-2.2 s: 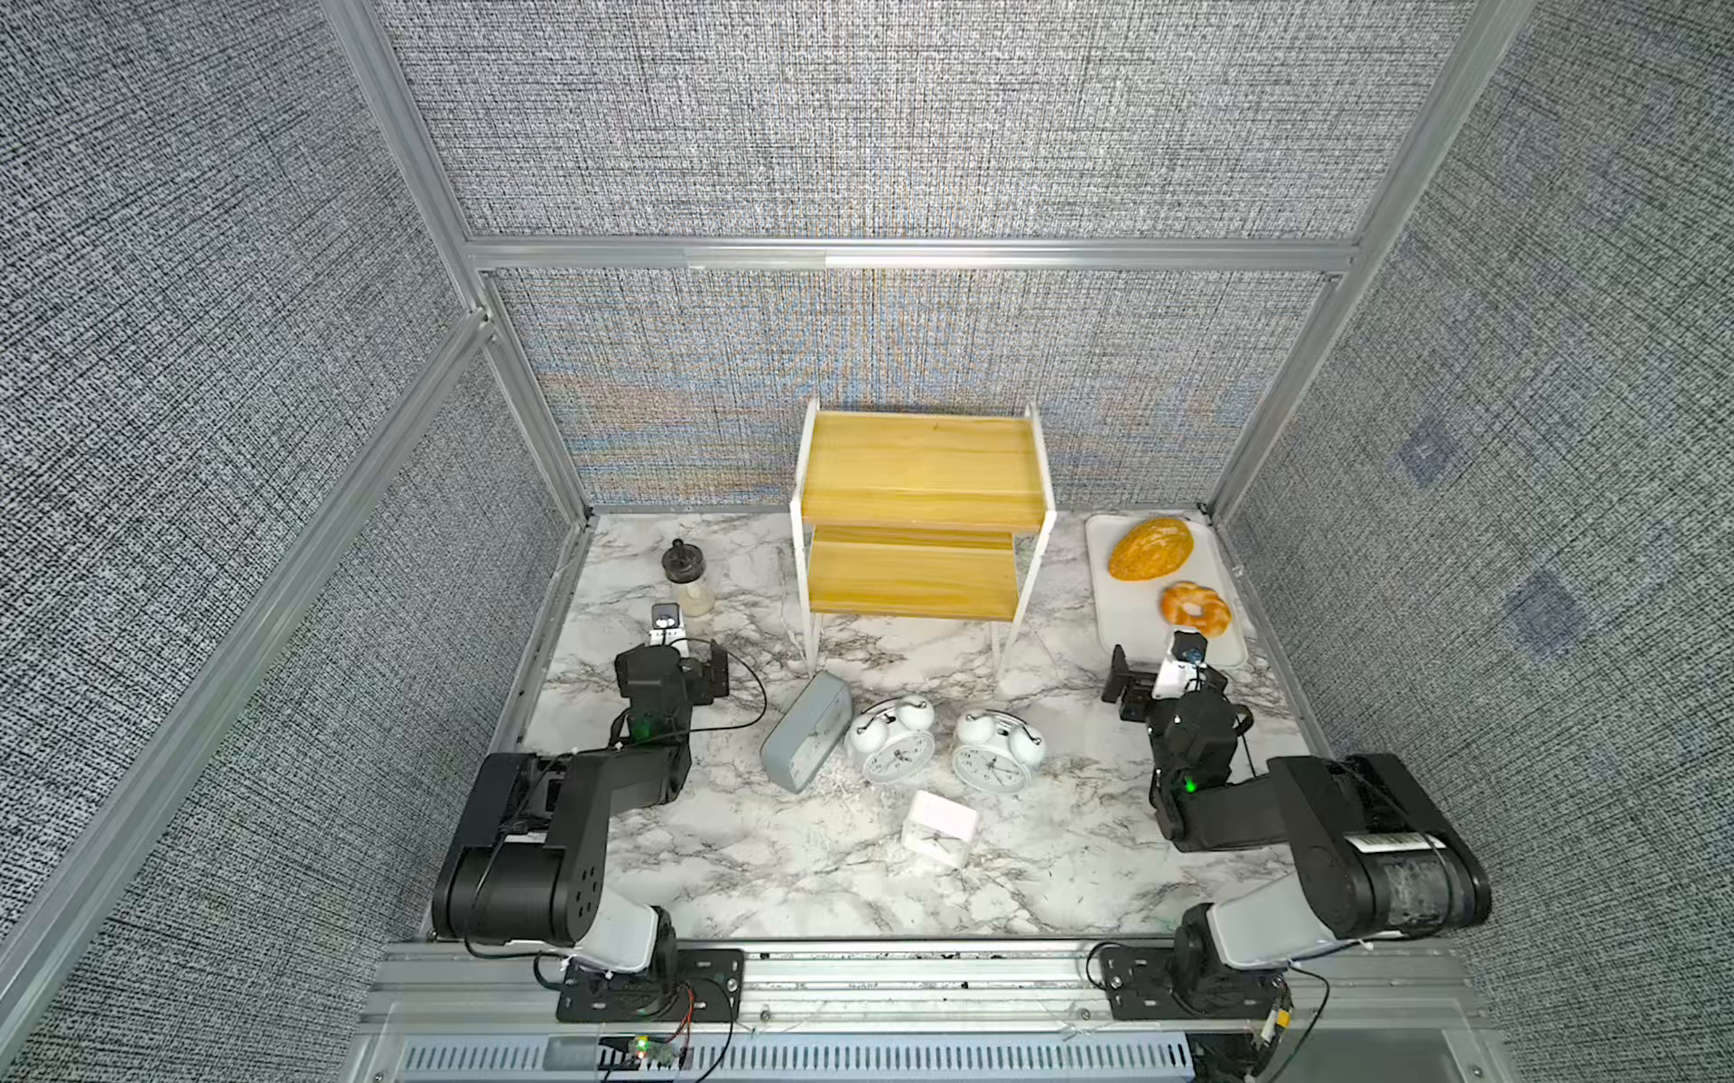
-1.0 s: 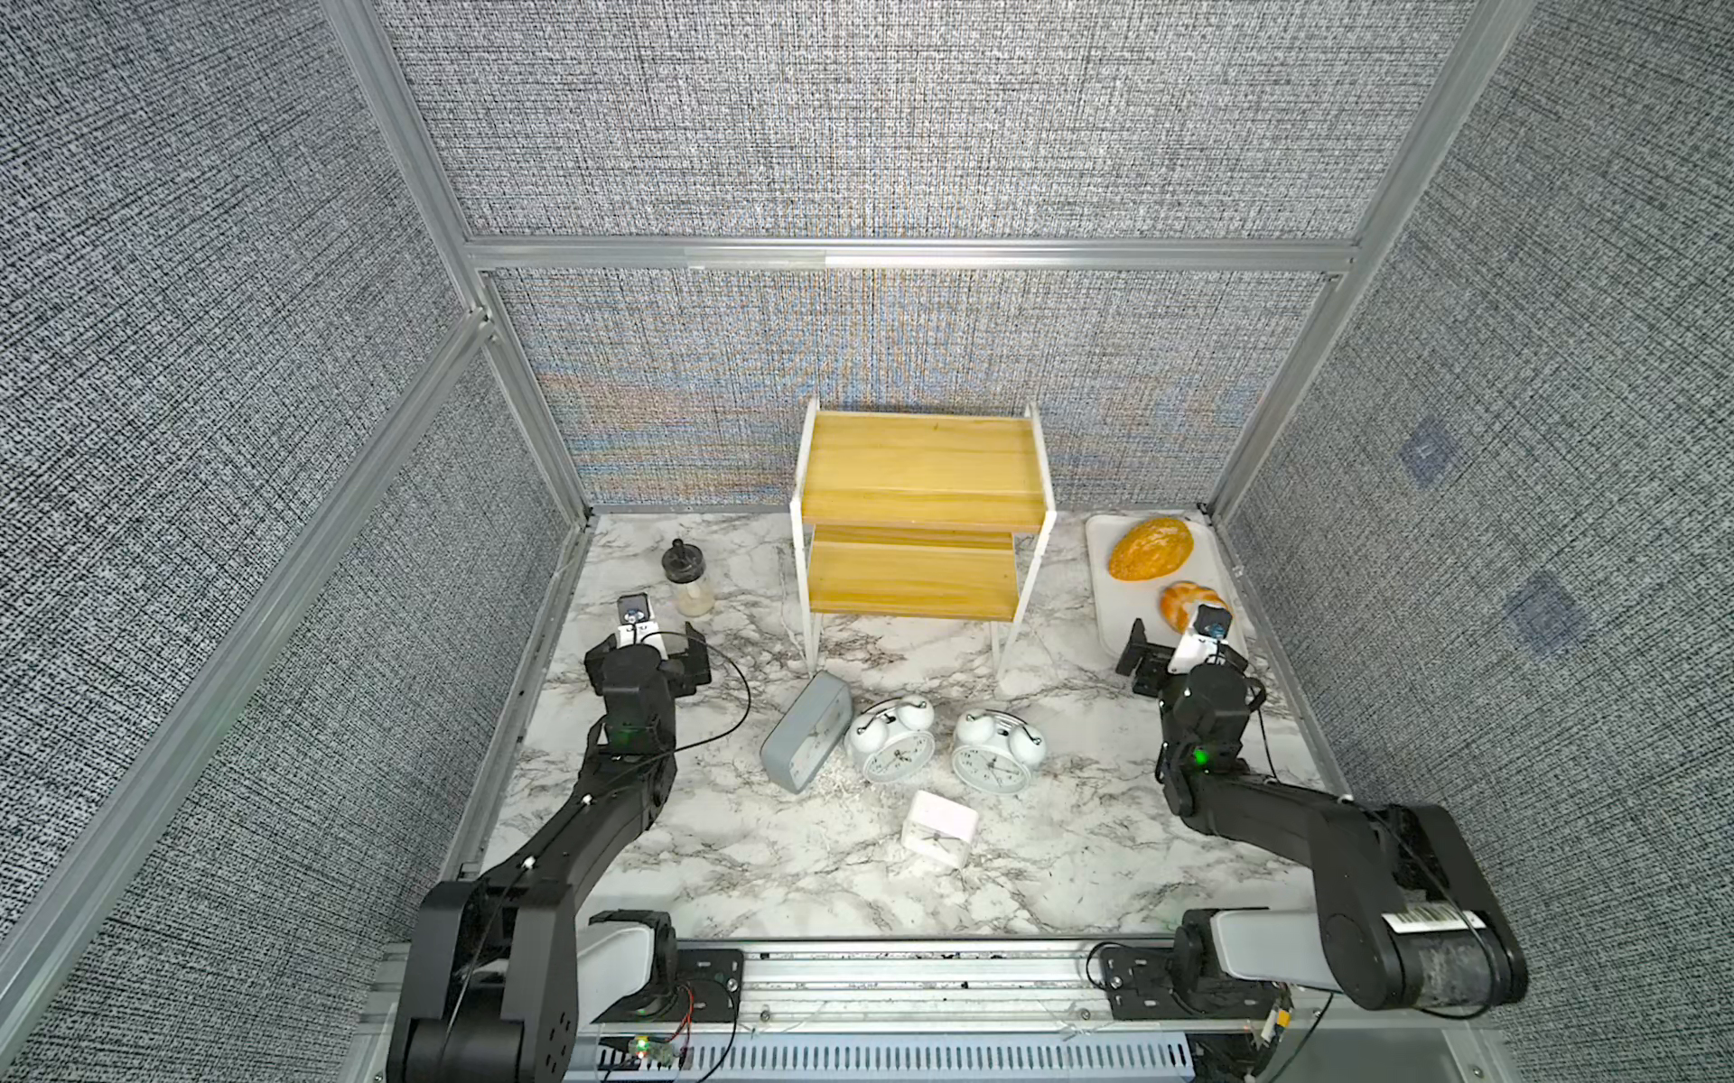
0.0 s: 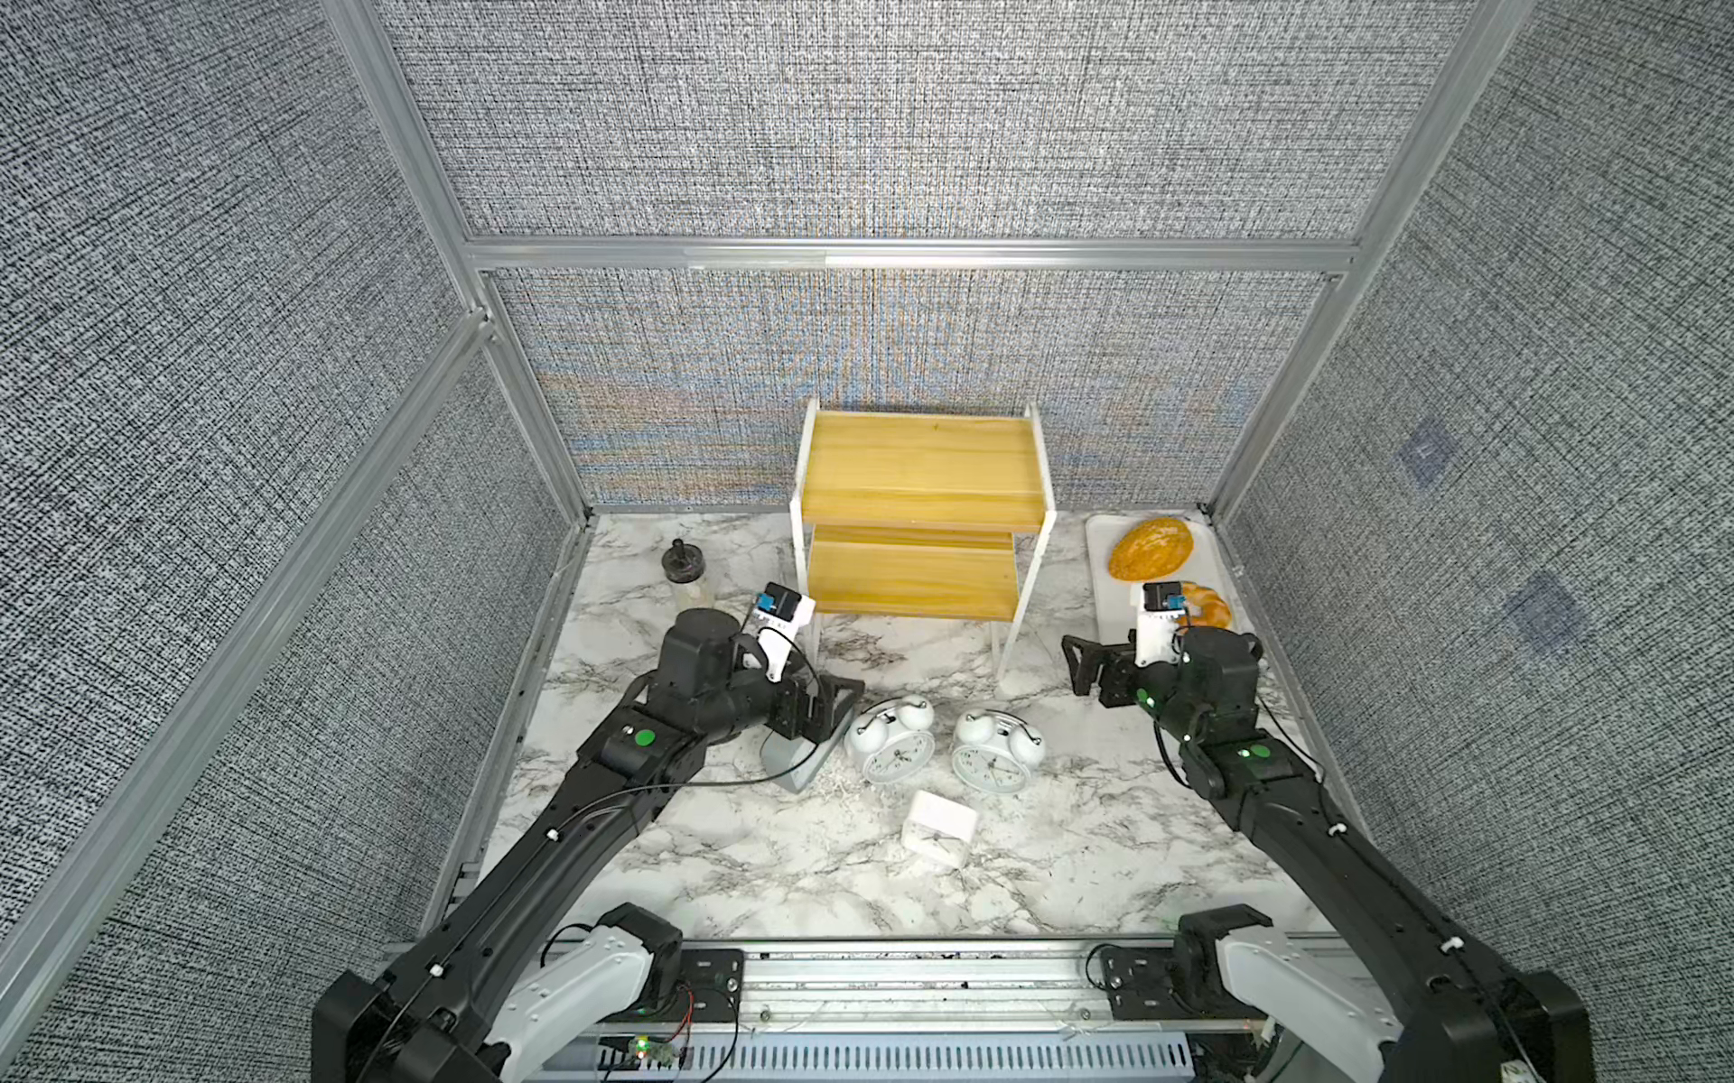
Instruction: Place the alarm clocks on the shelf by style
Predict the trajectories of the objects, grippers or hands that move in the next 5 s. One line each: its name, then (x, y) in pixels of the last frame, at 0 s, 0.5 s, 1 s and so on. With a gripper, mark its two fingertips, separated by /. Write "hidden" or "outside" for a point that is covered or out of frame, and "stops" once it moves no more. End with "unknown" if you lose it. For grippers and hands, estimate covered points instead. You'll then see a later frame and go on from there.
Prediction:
white twin-bell alarm clock: (894, 742) (894, 742) (892, 740) (882, 733) (872, 720) (870, 706) (884, 704) (907, 710) (919, 714) stops
robot's left gripper: (813, 664)/(868, 694) (875, 691)/(903, 719) (887, 702)/(898, 715) (882, 706)/(886, 710) (875, 687)/(879, 691) (867, 669)/(871, 673) (881, 669)/(883, 674) (900, 673)/(902, 679) (913, 680)/(914, 685) stops
robot's right gripper: (1065, 641)/(1129, 636) (1068, 647)/(1133, 642) (1069, 650)/(1134, 646) (1069, 648)/(1134, 643) (1064, 648)/(1127, 640) (1028, 668)/(1084, 641) (979, 703)/(1019, 648) (952, 723)/(977, 652) (941, 735)/(954, 660) (939, 732)/(945, 679) (943, 729)/(948, 685)

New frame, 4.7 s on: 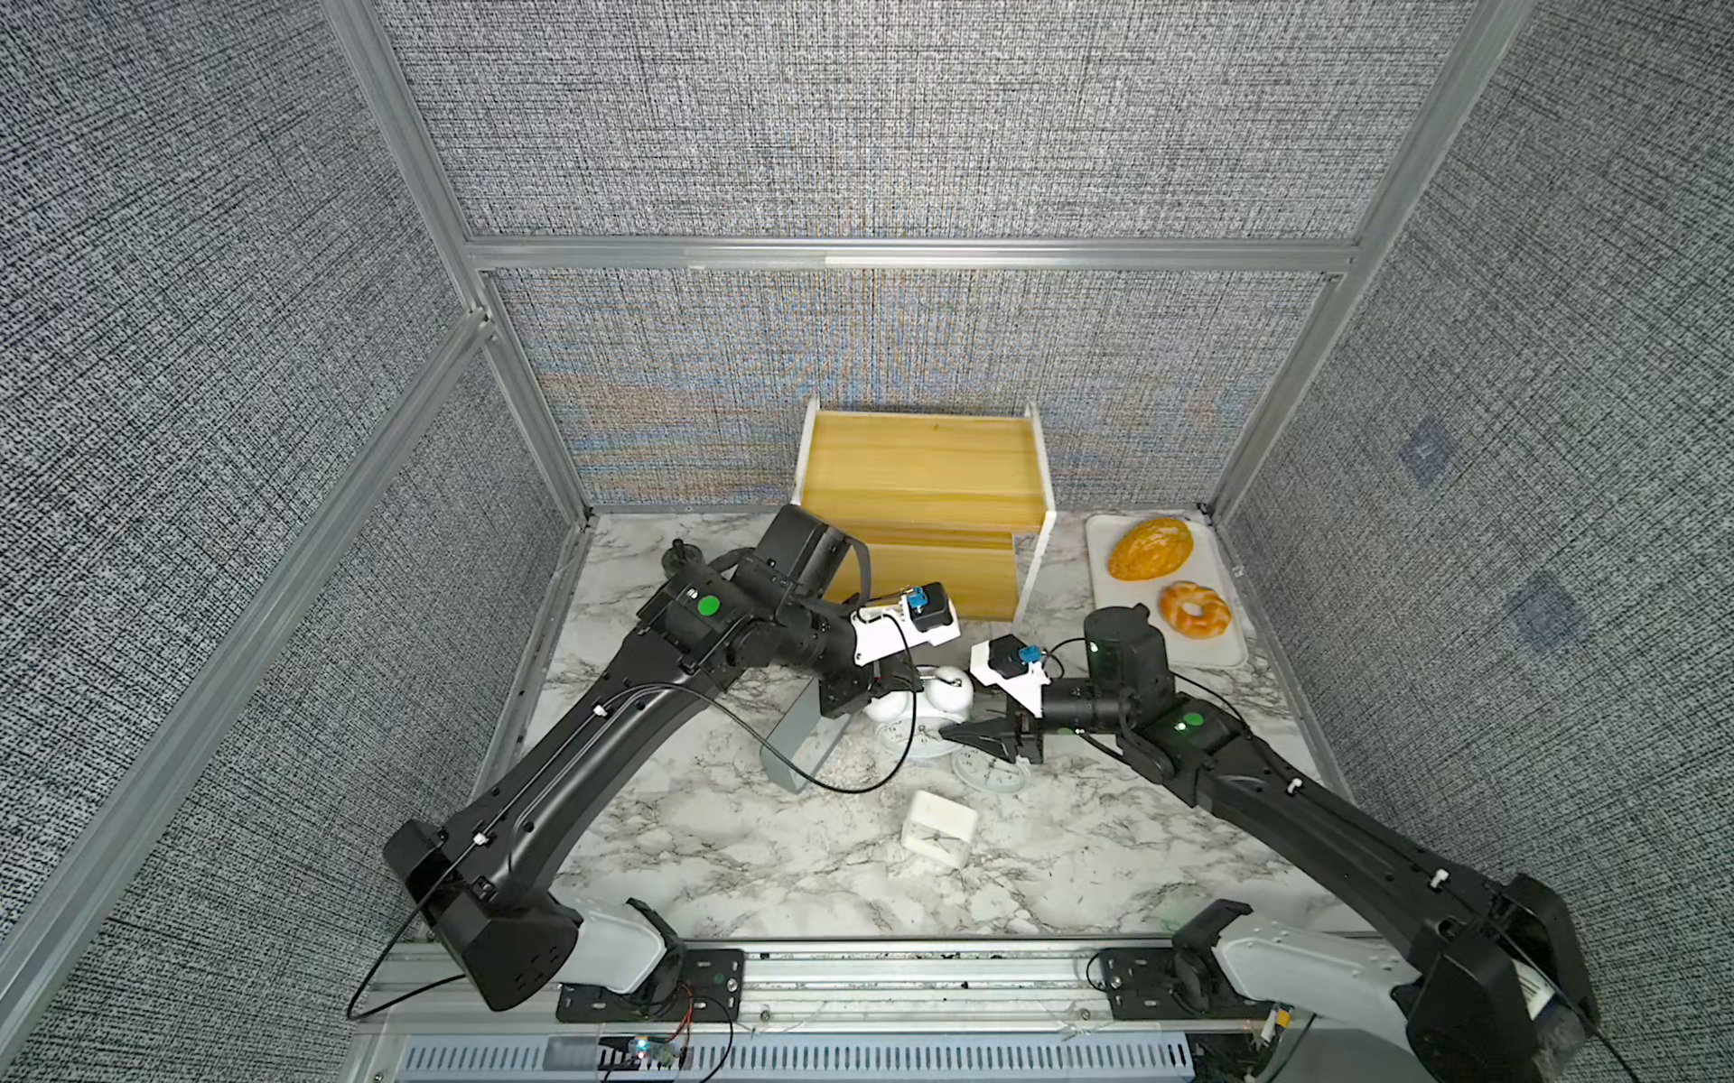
white twin-bell alarm clock: (921, 715) (921, 715) (923, 711) (927, 704) (935, 647) (957, 537) (988, 445) stops
robot's left gripper: (917, 679)/(918, 685) (918, 677)/(919, 683) (918, 675)/(919, 681) (908, 634)/(922, 695) (860, 591)/(891, 652) (838, 588)/(876, 650) stops
robot's right gripper: (942, 729)/(946, 687) (943, 727)/(948, 684) (943, 726)/(948, 683) (945, 718)/(953, 676) (955, 661)/(967, 616) (976, 554)/(994, 512) (1008, 460)/(1030, 425) (1008, 451)/(1023, 418) (1001, 459)/(1012, 426) stops

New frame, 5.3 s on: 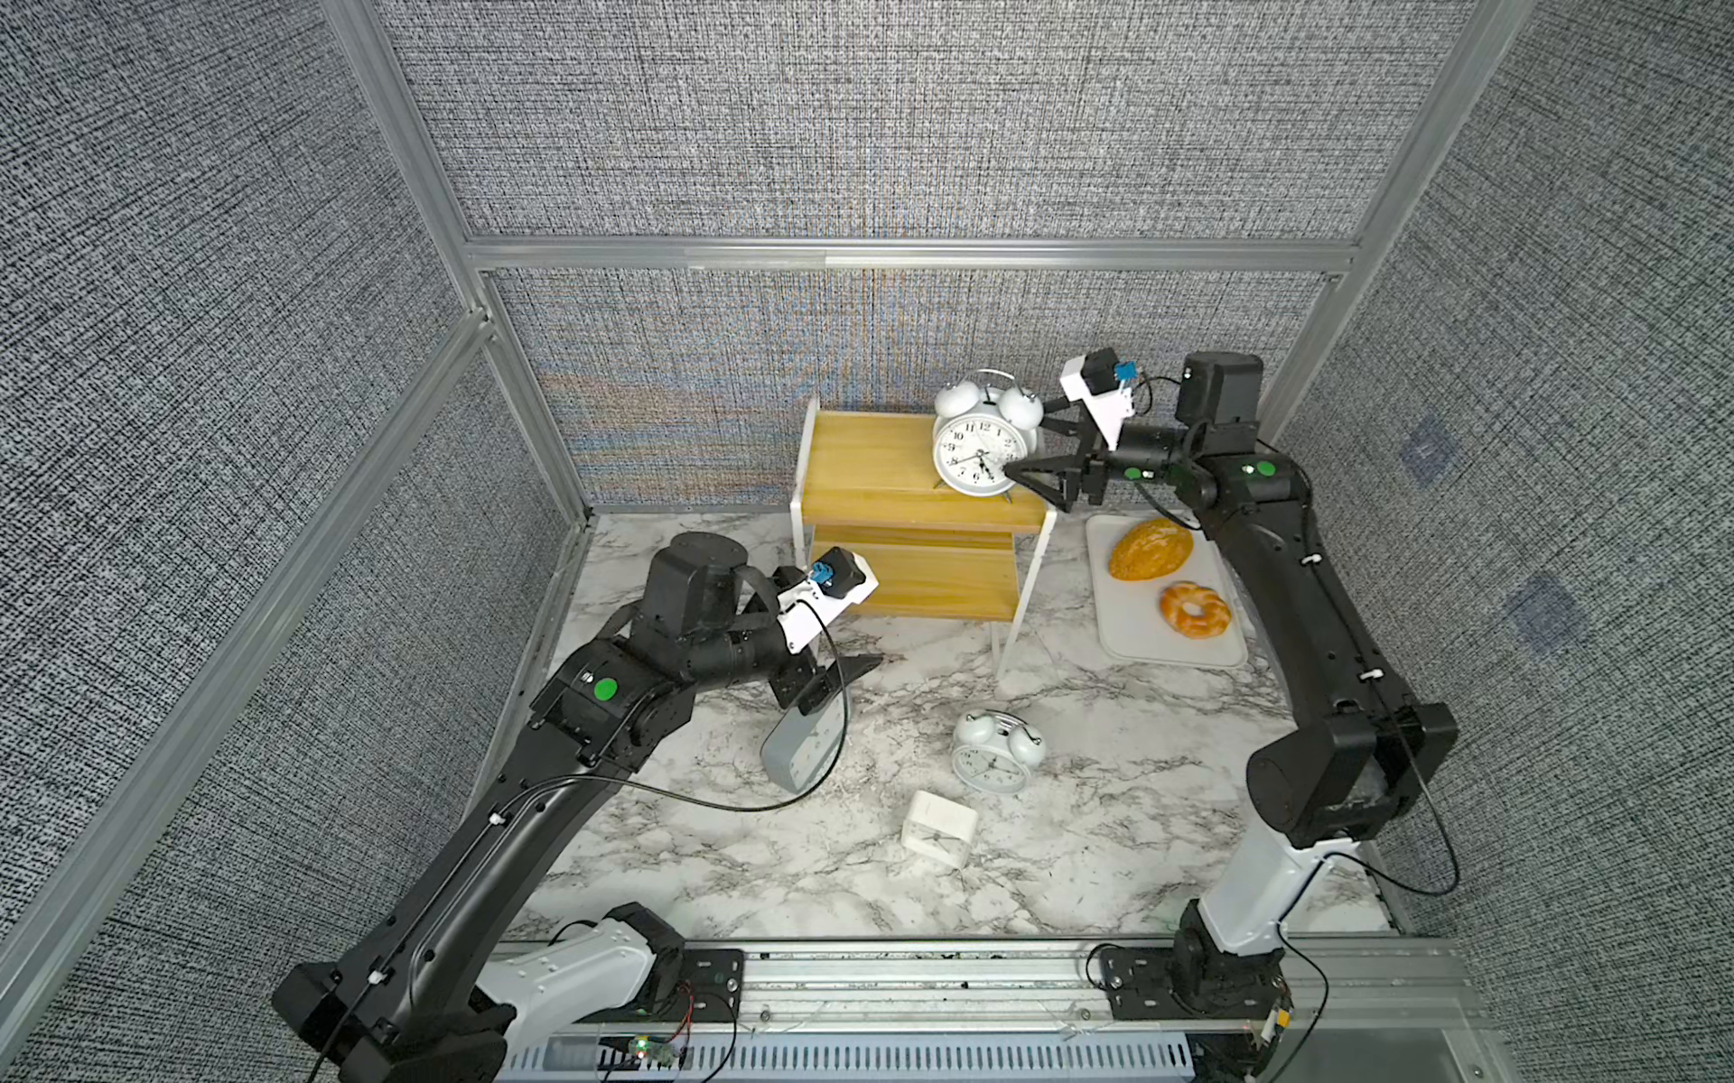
robot's left gripper: (843, 598)/(878, 660) (846, 600)/(879, 661) (846, 600)/(879, 662) (846, 600)/(880, 662) (847, 600)/(880, 662) (847, 600)/(880, 662) (846, 602)/(879, 664) (857, 619)/(887, 681) (920, 645)/(940, 700) (964, 661)/(975, 701) (999, 692)/(1004, 724)
robot's right gripper: (1007, 467)/(1028, 415) (1014, 461)/(1044, 407) (1012, 456)/(1047, 404) (1014, 454)/(1052, 403) (1017, 457)/(1057, 406) (1023, 455)/(1063, 404) (1025, 470)/(1065, 415) (1054, 495)/(1104, 442) (1070, 613)/(1127, 579) (1075, 673)/(1129, 661) (1080, 669)/(1135, 661)

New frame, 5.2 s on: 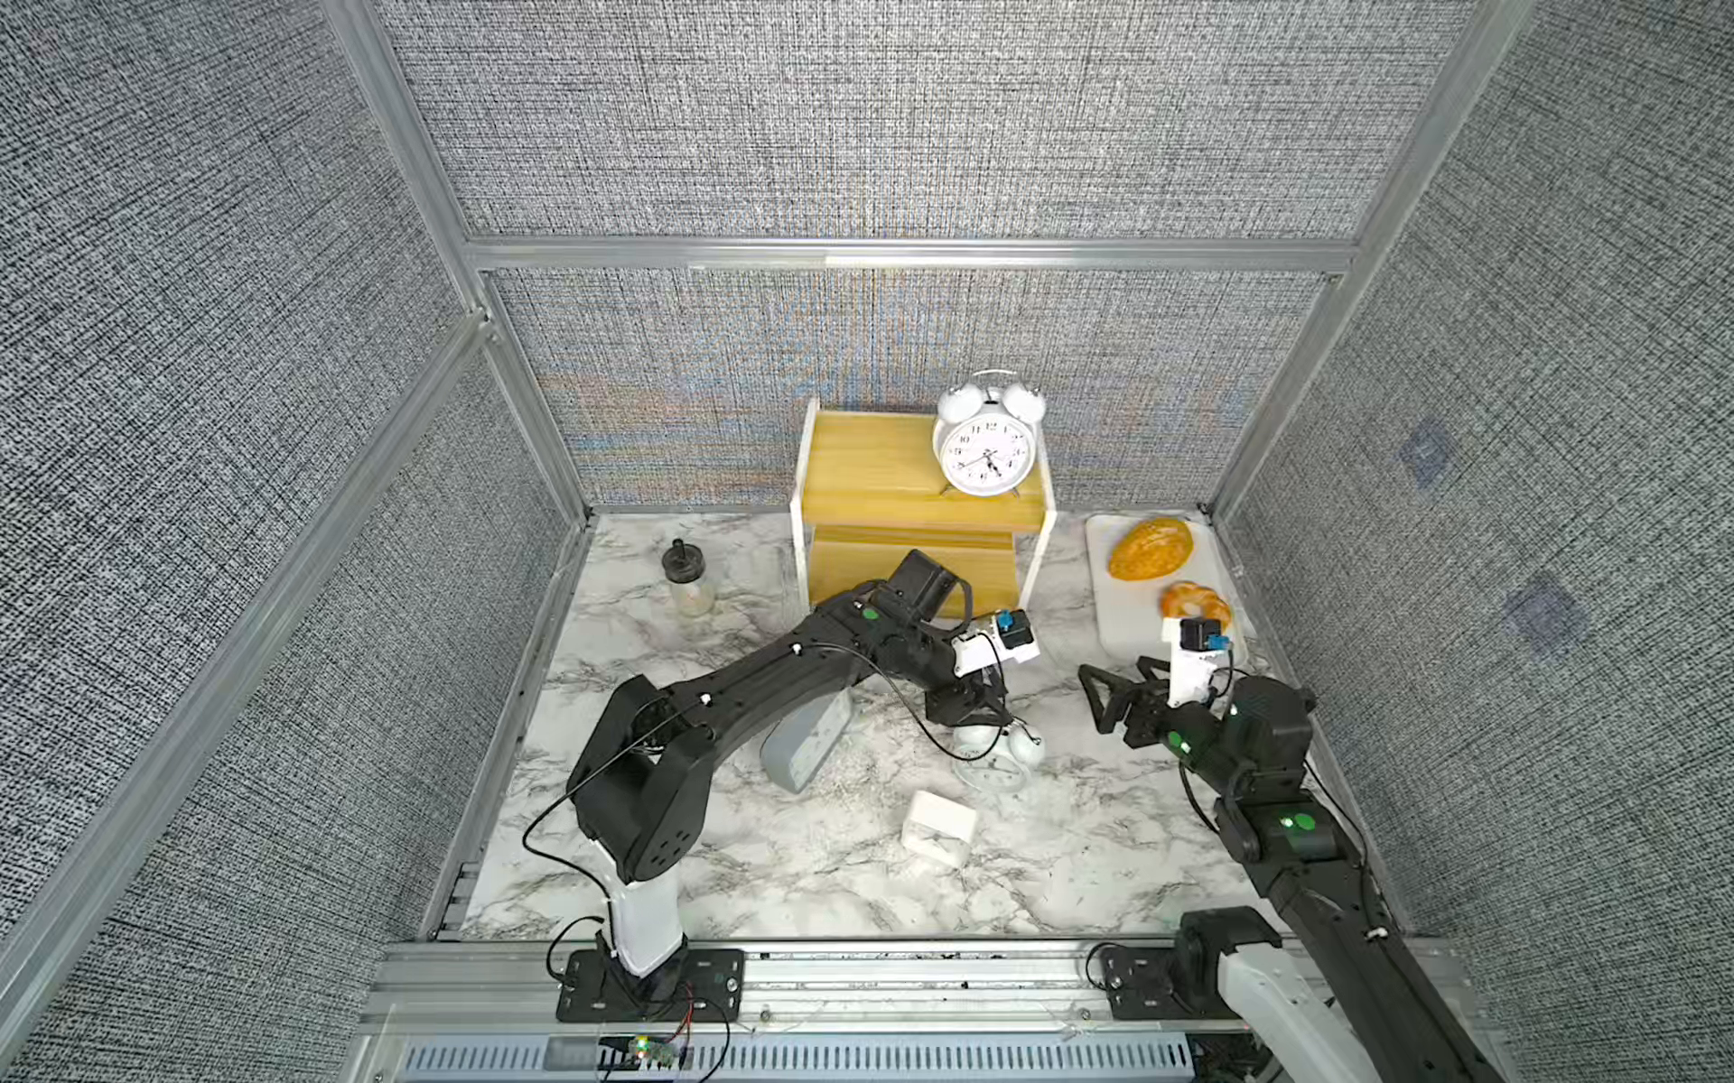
white twin-bell alarm clock: (997, 753) (997, 753) (995, 746) (994, 727) (975, 707) (926, 665) (896, 638) (885, 606) (878, 575) (879, 560) (886, 536)
robot's left gripper: (1005, 695)/(1010, 724) (1003, 713)/(1006, 731) (999, 722)/(1000, 727) (1005, 692)/(1006, 696) (970, 671)/(972, 676) (913, 621)/(915, 627) (887, 601)/(889, 606) (868, 553)/(870, 558) (861, 528)/(864, 534) (859, 519)/(862, 525) (863, 492)/(866, 497)
robot's right gripper: (1080, 669)/(1136, 662) (1079, 671)/(1134, 664) (1078, 673)/(1134, 666) (1083, 671)/(1141, 667) (1085, 671)/(1142, 667) (1074, 668)/(1129, 661) (1015, 653)/(1067, 621) (1012, 589)/(1067, 562) (1021, 560)/(1055, 545) (1044, 556)/(1071, 545) (1059, 554)/(1080, 546)

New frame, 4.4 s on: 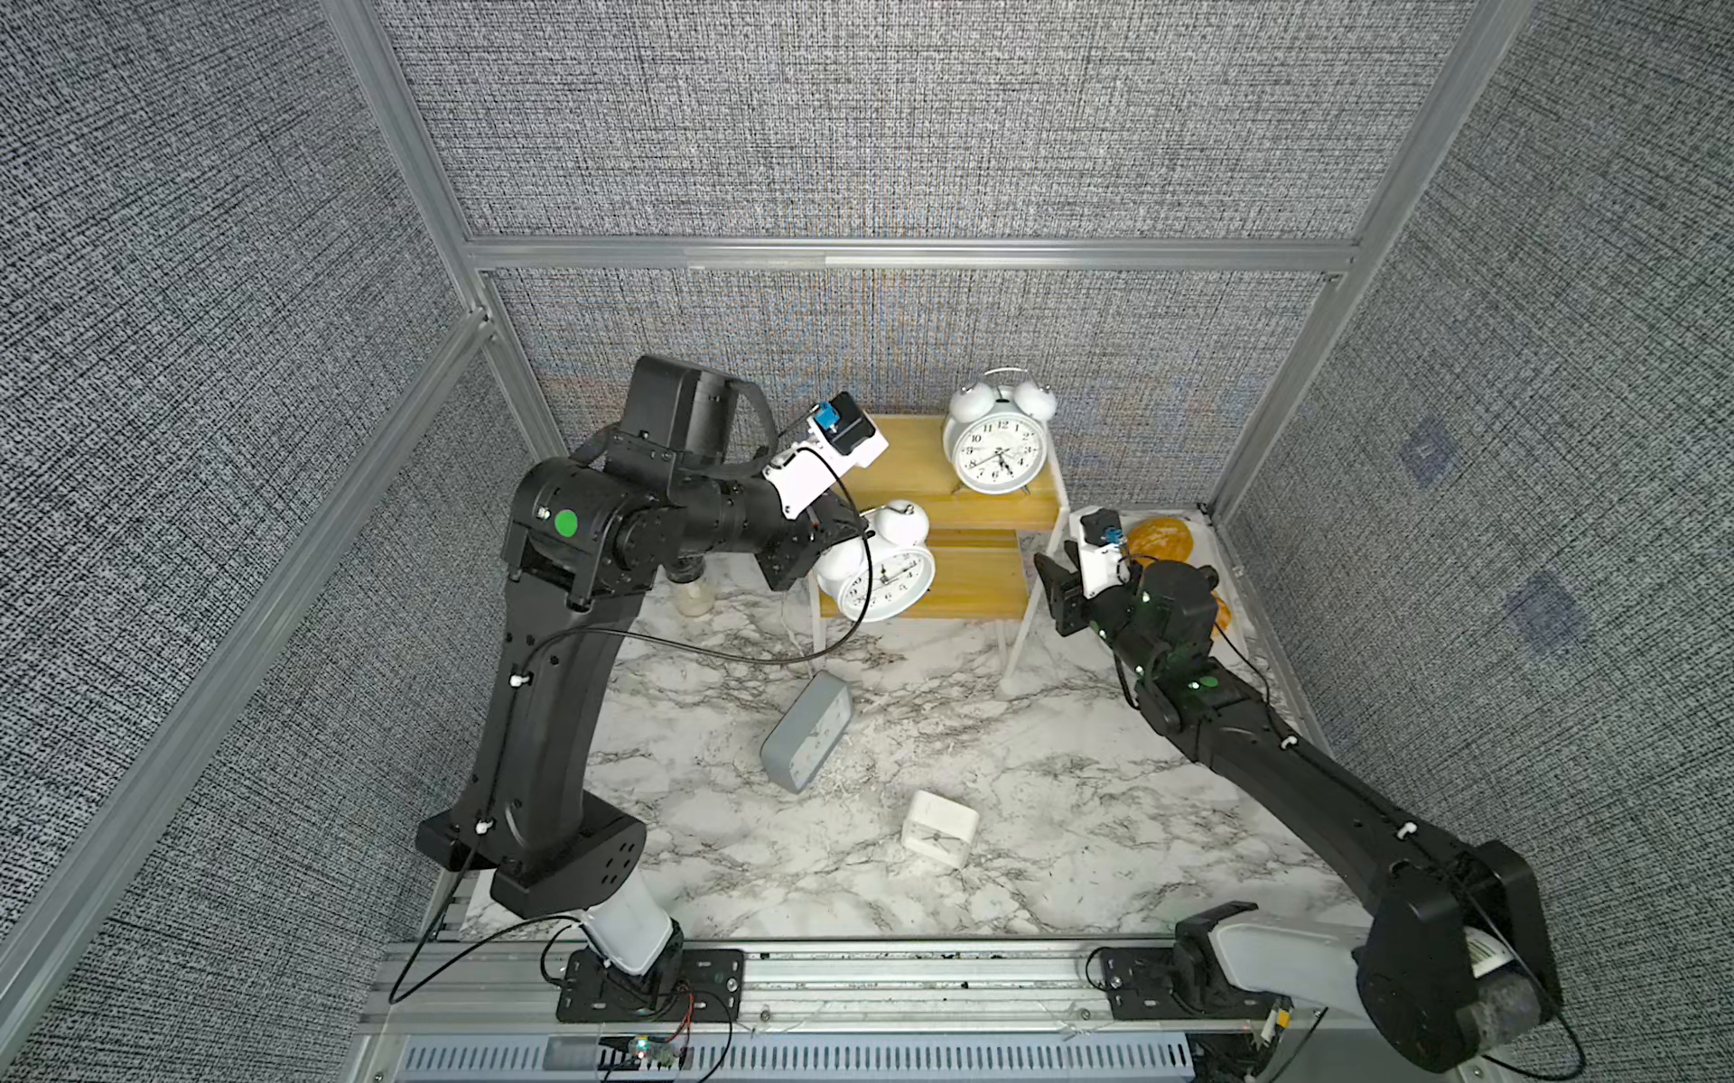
white twin-bell alarm clock: (878, 563) (885, 539) (898, 540) (911, 561) (925, 613) (943, 624) (948, 623) (950, 625) (958, 621) (966, 612) (967, 605)
robot's left gripper: (859, 521)/(862, 526) (862, 496)/(866, 501) (872, 486)/(876, 491) (888, 519)/(890, 524) (914, 567)/(916, 572) (936, 581)/(936, 586) (940, 582)/(942, 588) (942, 581)/(942, 586) (940, 556)/(949, 601) (908, 541)/(927, 610) (888, 527)/(914, 599)
robot's right gripper: (1040, 557)/(1069, 545) (1057, 554)/(1079, 546) (1054, 559)/(1097, 540) (1026, 588)/(1075, 533) (999, 614)/(1015, 538) (977, 625)/(983, 551) (971, 615)/(975, 564) (971, 612)/(975, 572) (977, 611)/(983, 573) (989, 601)/(996, 562) (992, 592)/(999, 553)

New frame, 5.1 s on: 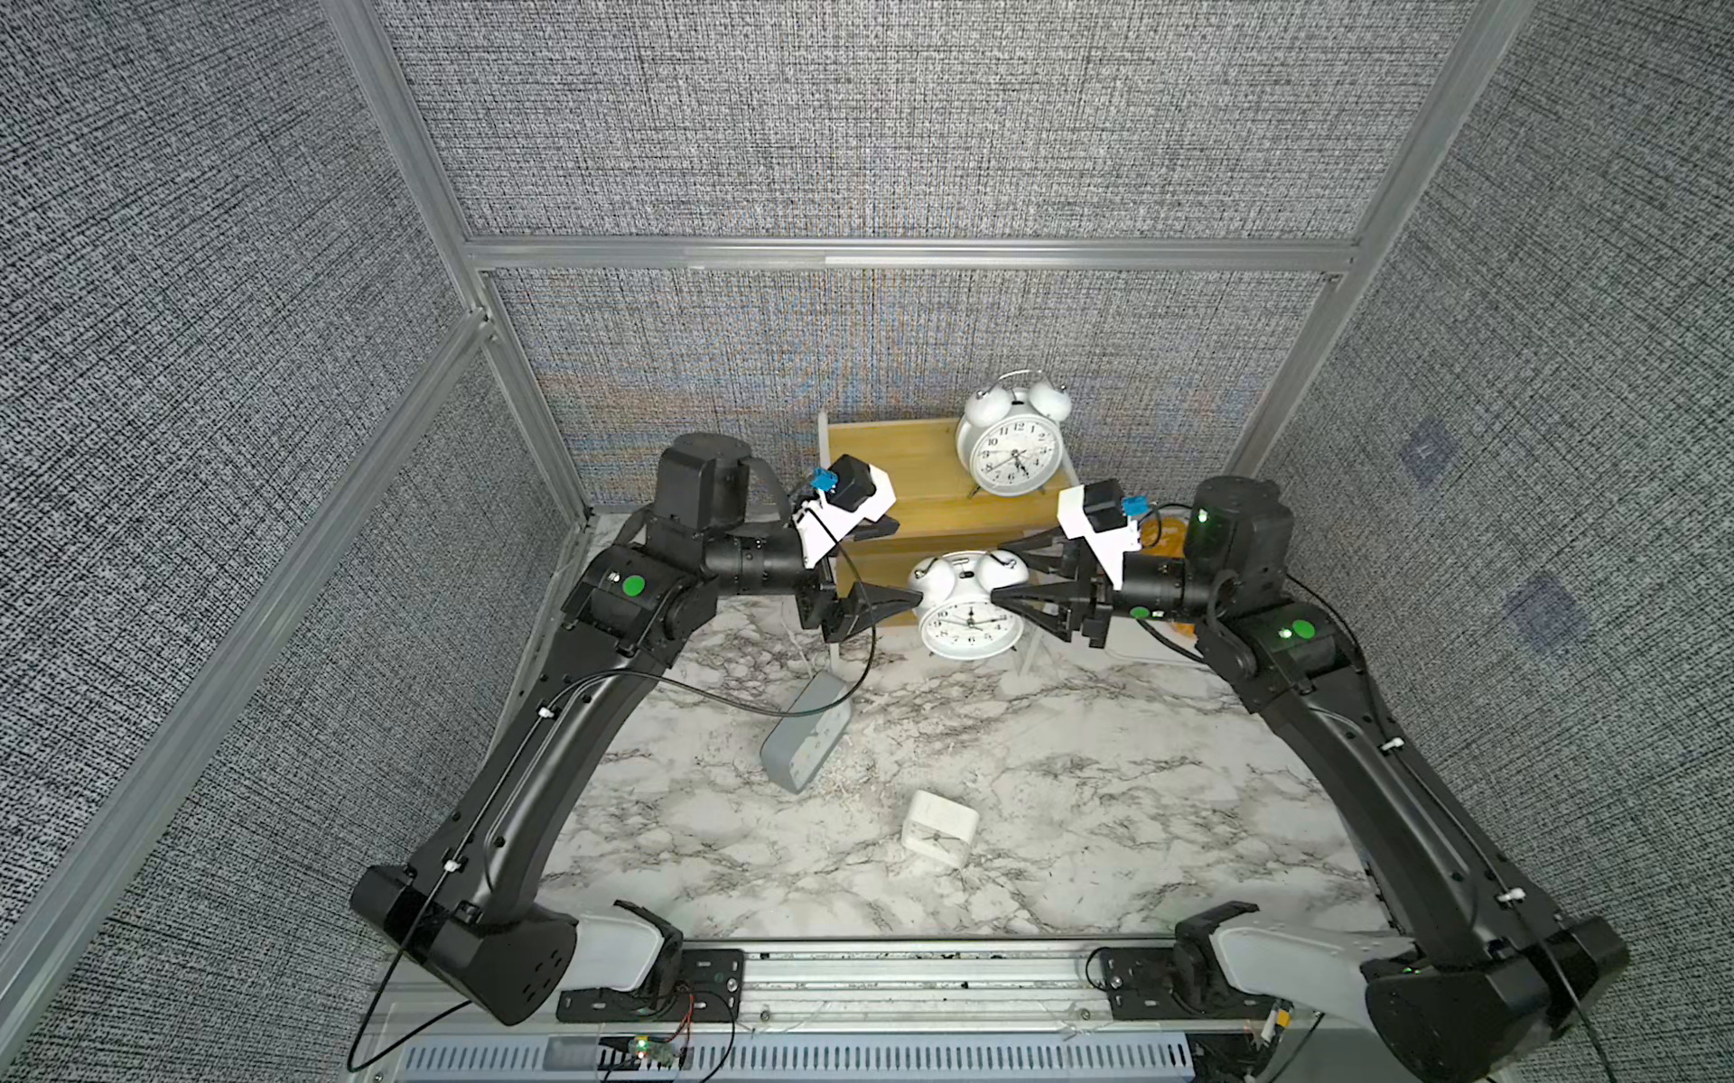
white twin-bell alarm clock: (967, 604) (967, 604) (967, 604) (964, 600) (962, 599) (958, 592) (948, 564) (929, 502) (918, 446) (913, 436) (905, 438)
robot's left gripper: (895, 528)/(918, 598) (918, 543)/(931, 598) (927, 557)/(934, 609) (932, 561)/(938, 603) (929, 560)/(935, 598) (925, 552)/(932, 593) (915, 532)/(926, 572) (889, 466)/(905, 506) (874, 411)/(891, 448) (871, 401)/(887, 431) (862, 402)/(877, 430)
robot's right gripper: (992, 593)/(999, 553) (993, 592)/(998, 551) (991, 591)/(996, 551) (987, 588)/(992, 549) (986, 587)/(992, 548) (988, 582)/(994, 542) (1008, 575)/(1029, 517) (1058, 550)/(1103, 511) (1064, 564)/(1108, 541) (1043, 556)/(1076, 537) (1038, 552)/(1061, 540)

